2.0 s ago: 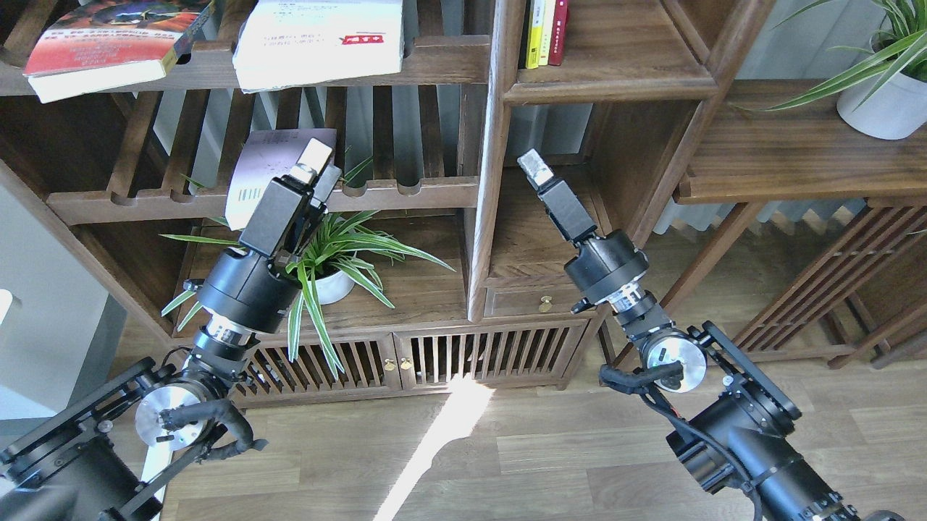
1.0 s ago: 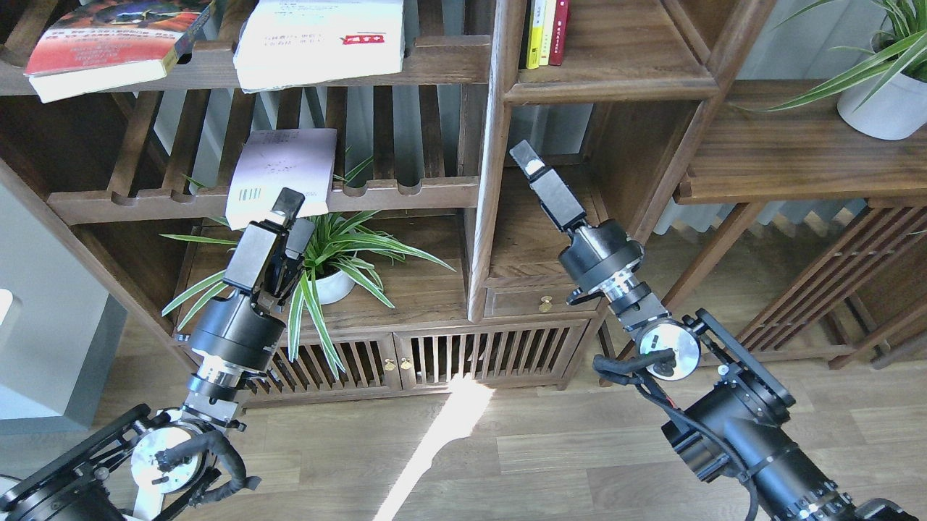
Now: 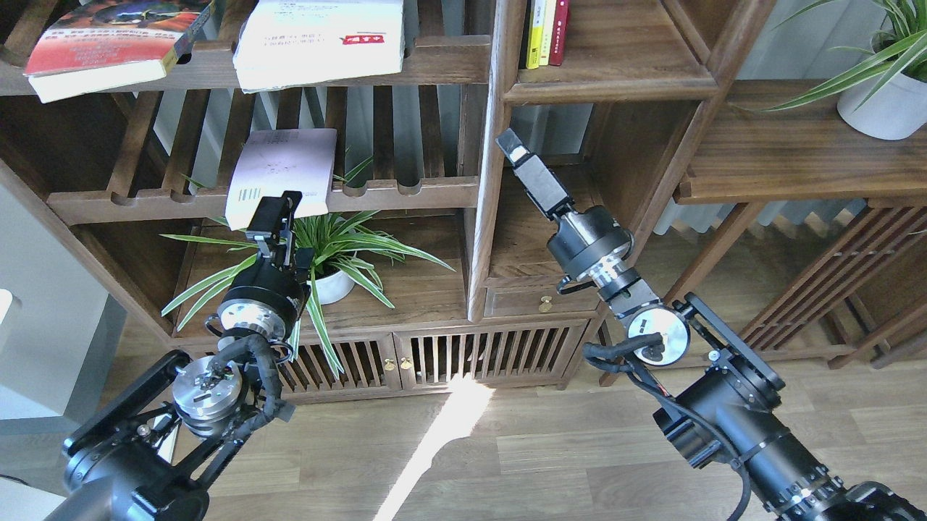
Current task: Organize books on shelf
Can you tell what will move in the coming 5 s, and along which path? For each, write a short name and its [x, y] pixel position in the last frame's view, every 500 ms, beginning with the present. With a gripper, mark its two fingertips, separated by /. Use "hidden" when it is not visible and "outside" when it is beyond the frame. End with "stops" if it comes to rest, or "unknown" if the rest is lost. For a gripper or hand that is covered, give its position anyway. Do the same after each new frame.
robot's left gripper: [280, 216]/[345, 224] [265, 221]/[328, 227] [240, 229]/[302, 233] [240, 221]/[300, 226] [257, 216]/[315, 222] [257, 204]/[315, 212] [245, 191]/[303, 200] [245, 190]/[290, 197] [255, 191]/[282, 195] [253, 180]/[258, 181] [257, 181]/[258, 181]
robot's right gripper: [547, 126]/[490, 171] [544, 125]/[487, 171] [543, 130]/[486, 176] [533, 141]/[477, 187] [532, 149]/[477, 194] [533, 157]/[478, 201] stops

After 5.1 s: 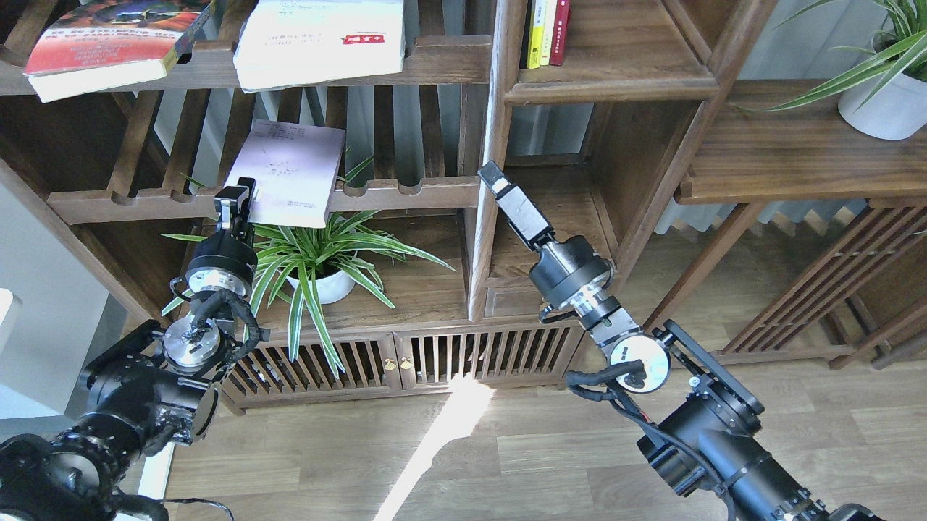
pale lavender book: [282, 174] [293, 171] [329, 161] [314, 166] [307, 193] [309, 223] [313, 245] [327, 215] [366, 226] [378, 243] [391, 249]
robot's left gripper: [260, 185]/[260, 185] [265, 183]/[266, 183] [313, 176]/[314, 176] [283, 178]/[284, 179] [276, 206]/[277, 206] [284, 244]/[285, 244] [279, 272]/[280, 273] [286, 230]/[288, 230] [328, 230]/[330, 231] [338, 240]/[340, 242] [363, 250]/[364, 251]
robot's right gripper: [528, 159]/[472, 203] [523, 165]/[468, 209] [521, 177]/[468, 221] [509, 189]/[458, 235] [499, 203]/[451, 249] [488, 211]/[442, 259] [481, 213]/[435, 261] [456, 216]/[411, 268] [451, 208]/[407, 262] stops

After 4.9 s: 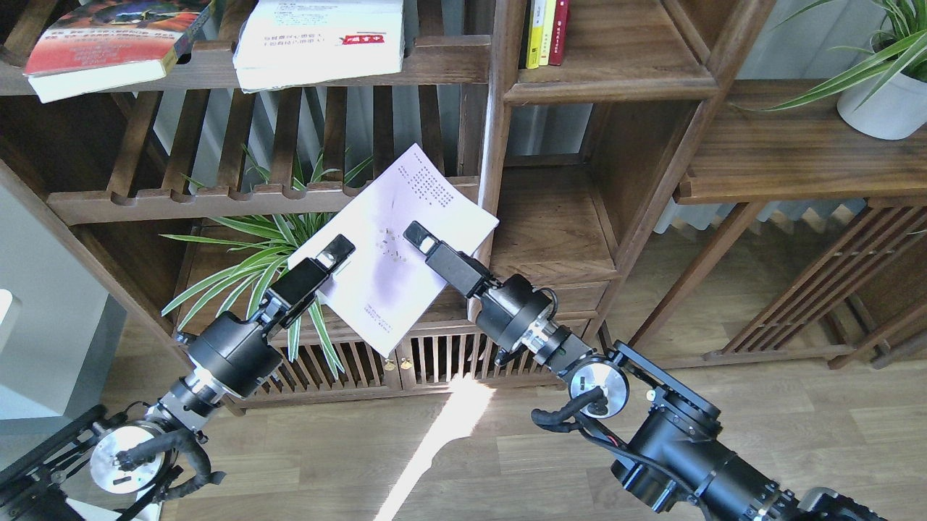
pale lavender book: [392, 250] [384, 245] [381, 243] [381, 243] [392, 243] [396, 240] [397, 235] [398, 235] [399, 260] [460, 265] [572, 204]
robot's left gripper: [361, 247]/[362, 248] [348, 241]/[349, 242] [344, 238]/[345, 239] [344, 239]/[345, 240] [358, 240]/[359, 241] [356, 238]/[358, 241] [333, 221]/[367, 257] [287, 189]/[344, 242] [232, 230]/[288, 277] [162, 274]/[216, 314] [147, 304]/[200, 341]
robot's right gripper: [449, 205]/[405, 259] [444, 211]/[401, 265] [439, 216]/[398, 268] [429, 218]/[394, 261] [428, 221]/[394, 264] [414, 223]/[402, 236] [412, 219]/[403, 229] [414, 219]/[402, 232] [402, 251]/[399, 254] [477, 262]/[475, 265] [570, 198]/[569, 200]

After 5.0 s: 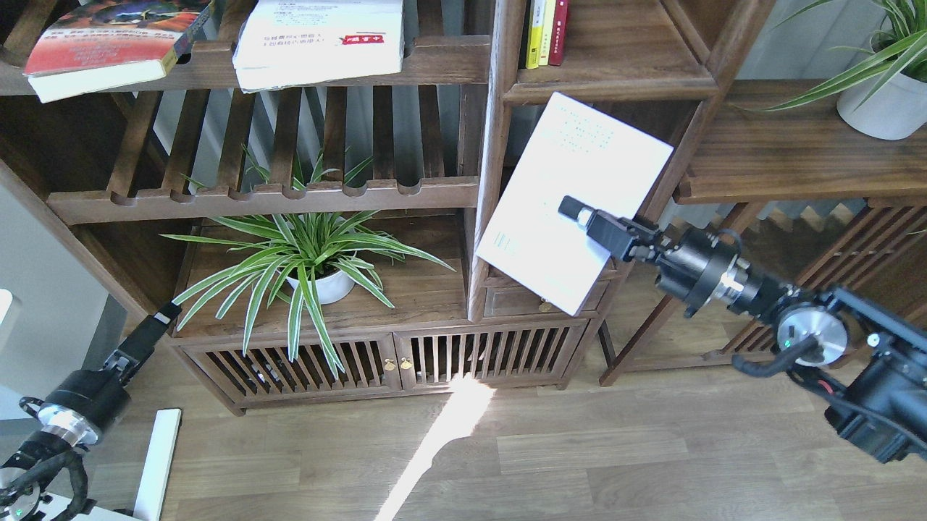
pale lavender book: [575, 203] [624, 107] [644, 27] [644, 8] [657, 6] [654, 4] [637, 3] [624, 3] [616, 4] [608, 4] [601, 4]
robot's left gripper: [147, 305]/[200, 342] [156, 316]/[209, 351] [162, 316]/[215, 351] [163, 317]/[215, 352] [169, 316]/[220, 351] [171, 296]/[224, 332] [170, 288]/[222, 325] [169, 289]/[222, 326] [175, 288]/[227, 325] [170, 284]/[223, 321] [168, 281]/[221, 318]
robot's right gripper: [573, 194]/[572, 196] [618, 102]/[618, 103] [654, 14]/[653, 16] outside outside outside outside outside outside outside outside

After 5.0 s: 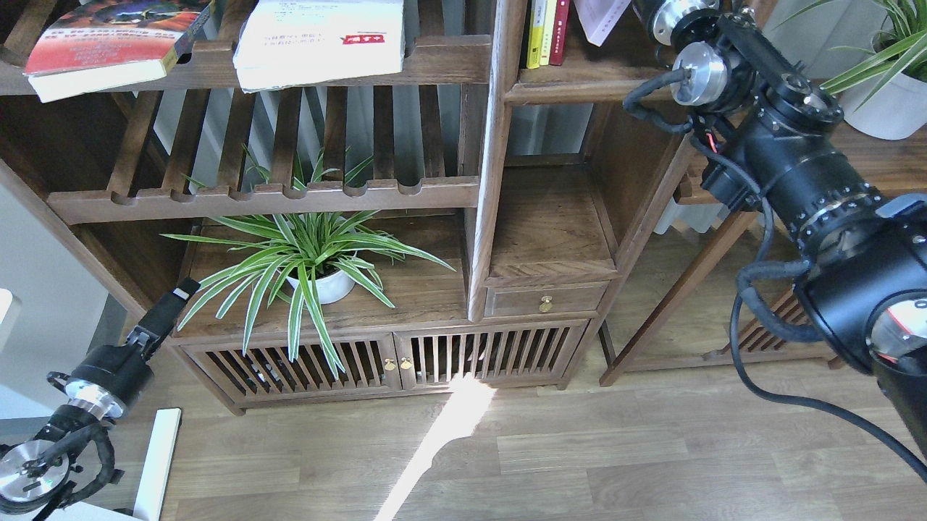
robot's left gripper: [168, 281]/[221, 318] [165, 282]/[219, 318] [164, 282]/[218, 318] [163, 283]/[218, 319] [166, 283]/[220, 319] [168, 284]/[221, 321] [164, 284]/[218, 320] [154, 247]/[212, 282] [140, 179]/[205, 217] [144, 121]/[212, 163] [186, 102]/[256, 147]

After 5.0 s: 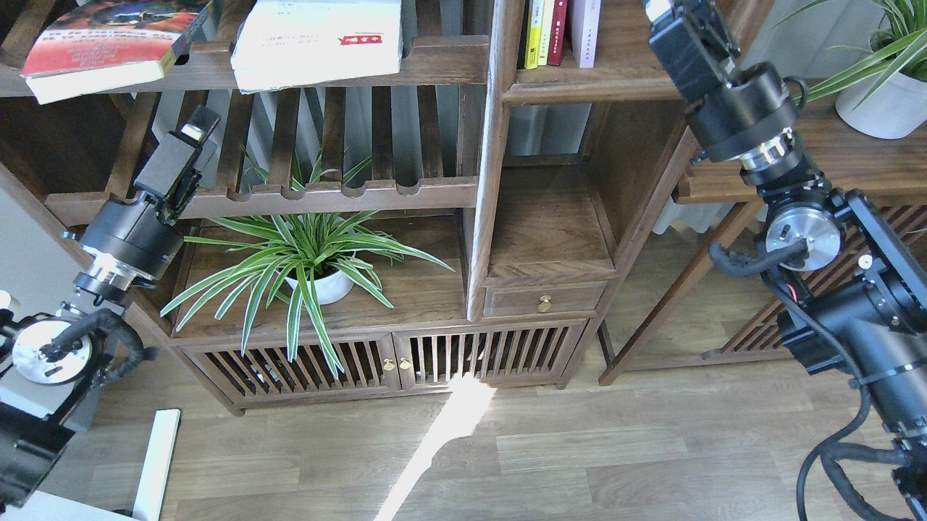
robot's left gripper: [187, 103]/[257, 149] [193, 110]/[267, 149] [119, 73]/[209, 106] [63, 76]/[155, 98] [56, 59]/[143, 74] [80, 69]/[161, 80] [106, 50]/[180, 58] [120, 51]/[192, 58] [118, 47]/[189, 54] [116, 48]/[182, 53] [114, 40]/[177, 44]
robot's right gripper: outside [659, 43]/[583, 99] [637, 72]/[564, 123] [598, 86]/[529, 138] [584, 82]/[514, 135] [585, 70]/[514, 124] [583, 60]/[510, 114] [580, 59]/[507, 114] stops

